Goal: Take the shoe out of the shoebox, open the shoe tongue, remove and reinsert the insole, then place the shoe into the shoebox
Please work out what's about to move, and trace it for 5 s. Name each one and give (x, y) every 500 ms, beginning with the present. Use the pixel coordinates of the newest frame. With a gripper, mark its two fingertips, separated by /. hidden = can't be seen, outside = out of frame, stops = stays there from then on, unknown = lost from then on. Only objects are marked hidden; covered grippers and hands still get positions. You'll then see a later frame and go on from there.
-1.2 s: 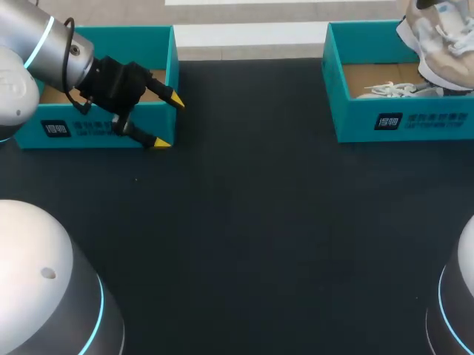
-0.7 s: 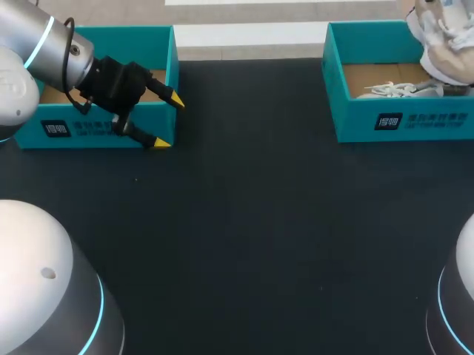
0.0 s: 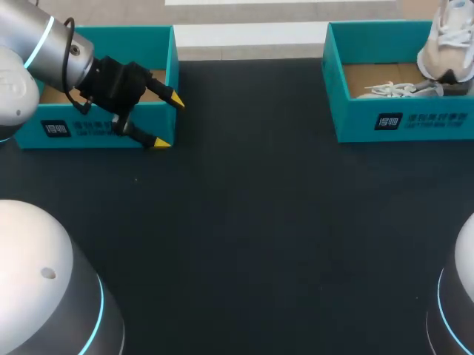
beige and white sneaker: (453, 34) (440, 27) (422, 13) (415, 10) (412, 26) (409, 38) (406, 50) (403, 57) (401, 65) stops
robot's right gripper: (467, 0)/outside outside outside outside (470, 25)/outside (467, 38)/(473, 38) (460, 48)/(465, 48) (456, 57)/(460, 56) (450, 67)/(455, 66) (437, 64)/(465, 62) (434, 50)/(469, 46)

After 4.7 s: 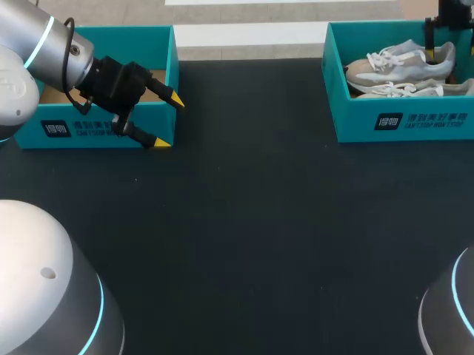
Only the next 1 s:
robot's right gripper: (434, 60)/(468, 56) (435, 43)/(470, 38) (445, 42)/outside

